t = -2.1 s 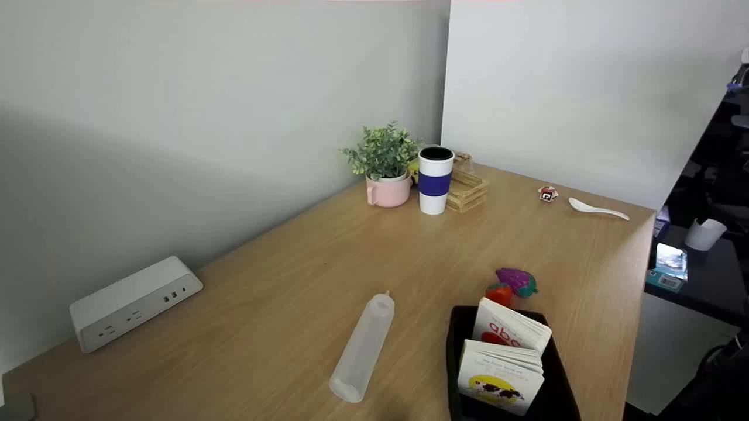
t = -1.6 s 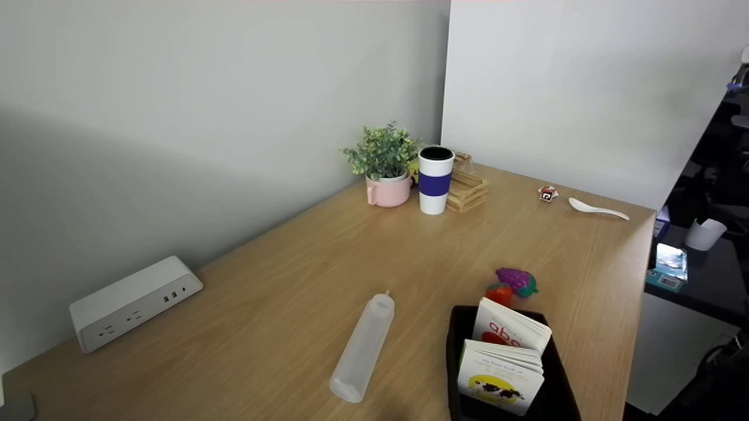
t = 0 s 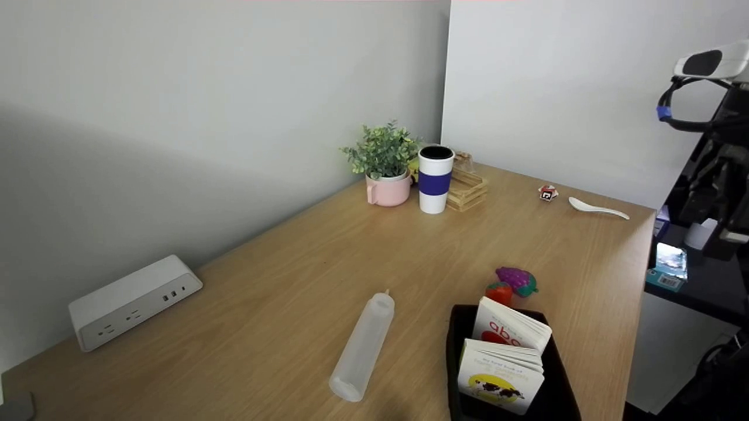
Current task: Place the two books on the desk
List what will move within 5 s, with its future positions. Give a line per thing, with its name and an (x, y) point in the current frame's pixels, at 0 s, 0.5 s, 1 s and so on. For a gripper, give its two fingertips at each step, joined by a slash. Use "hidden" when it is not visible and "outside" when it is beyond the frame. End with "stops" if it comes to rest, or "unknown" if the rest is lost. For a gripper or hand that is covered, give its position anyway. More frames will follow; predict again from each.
gripper: (689, 220)/(714, 254) (657, 221)/(678, 252) (594, 230)/(607, 264) (540, 255)/(548, 296) (535, 252)/(539, 291) (533, 258)/(530, 292) (515, 268)/(513, 304) (514, 265)/(510, 299) (498, 279)/(492, 314) (488, 290)/(480, 326) (496, 297)/(484, 332)

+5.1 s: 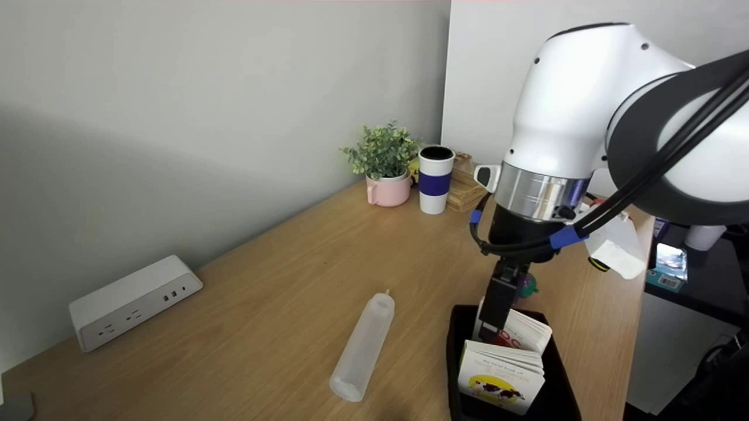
abc book with bear cover: (509, 334) (509, 334) (509, 334) (509, 334) (509, 334) (509, 334) (509, 334) (510, 334) (511, 334) (510, 333) (513, 320)
gripper: (502, 301)/(488, 338) (522, 308)/(501, 350) (534, 307)/(511, 351) (533, 288)/(509, 329) (529, 276)/(505, 313) (514, 284)/(494, 317) (507, 293)/(489, 328) (500, 303)/(489, 326) (494, 312)/(492, 318) (491, 313)/(489, 318) (492, 298)/(490, 304)

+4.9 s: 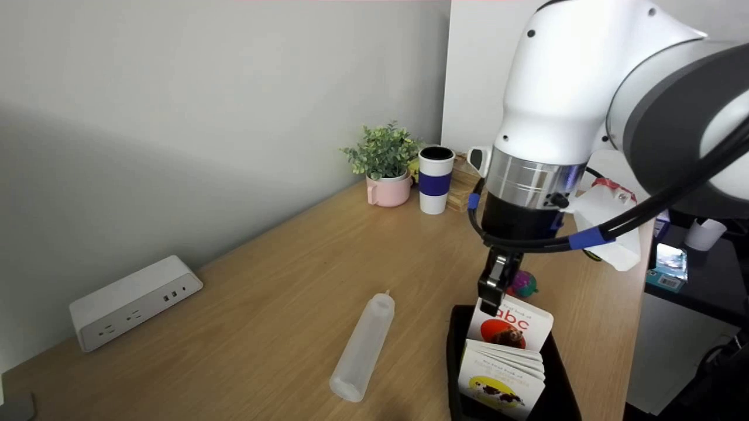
abc book with bear cover: (509, 329) (522, 296) (534, 264) (549, 233) (558, 219) (564, 213) (572, 205) (554, 217) (548, 232) (568, 242) (589, 246)
gripper: (490, 305)/(487, 311) (501, 271)/(498, 278) (504, 228)/(501, 234) (534, 193)/(530, 197) (540, 195)/(537, 200) (549, 191)/(545, 195) (559, 184)/(555, 187) (546, 197)/(541, 197) (541, 211)/(537, 211) (562, 232)/(559, 234) (574, 225)/(571, 229)

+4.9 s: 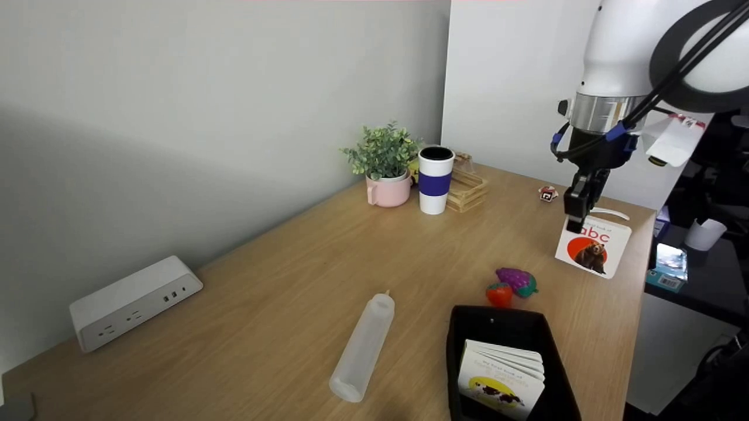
abc book with bear cover: (593, 246) (579, 247) (576, 257) (575, 267) stops
gripper: (577, 227)/(574, 231) (563, 226)/(560, 228) (563, 239)/(560, 241) (561, 248)/(558, 251) (561, 249)/(558, 252) (561, 249)/(558, 252) (563, 247)/(555, 254) (569, 238)/(550, 254) (577, 202)/(552, 220) (580, 168)/(559, 191) (554, 190)/(536, 224)

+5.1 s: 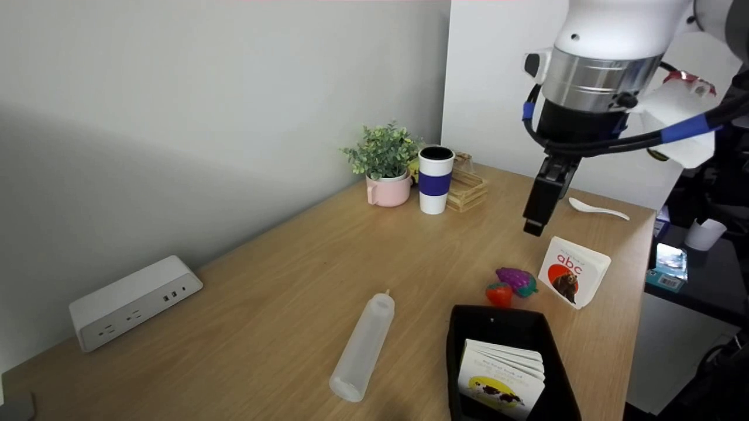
book with cow cover: (501, 379) (501, 379) (501, 379) (501, 379) (501, 379) (501, 379) (501, 379) (500, 378) (498, 373) (494, 357) (500, 327)
gripper: (550, 194)/(533, 230) (518, 218)/(503, 263) (504, 229)/(490, 276) (491, 243)/(479, 290) (485, 297)/(484, 349) (487, 319)/(493, 375) (496, 338)/(505, 396) (505, 371)/(511, 405) (506, 381)/(507, 390) (502, 364)/(503, 374) (505, 336)/(503, 345)

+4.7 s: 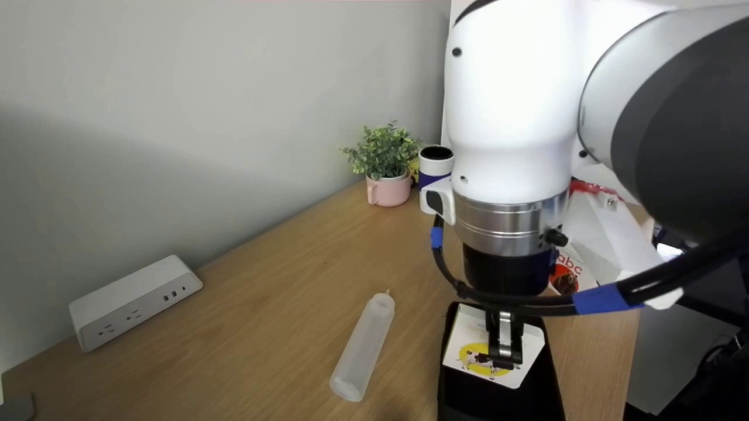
book with cow cover: (493, 346) (507, 310) (525, 298) (543, 289) (557, 288) (571, 289) (595, 291) (614, 296) (604, 288) (592, 284) (573, 292)
gripper: (501, 353)/(501, 363) (513, 320)/(511, 328) (527, 299)/(524, 305) (544, 302)/(539, 307) (570, 298)/(565, 302) (571, 303)/(567, 307) (603, 300)/(598, 305) (634, 309)/(633, 316) (631, 294)/(631, 301) (598, 292)/(596, 298) (580, 303)/(577, 308)

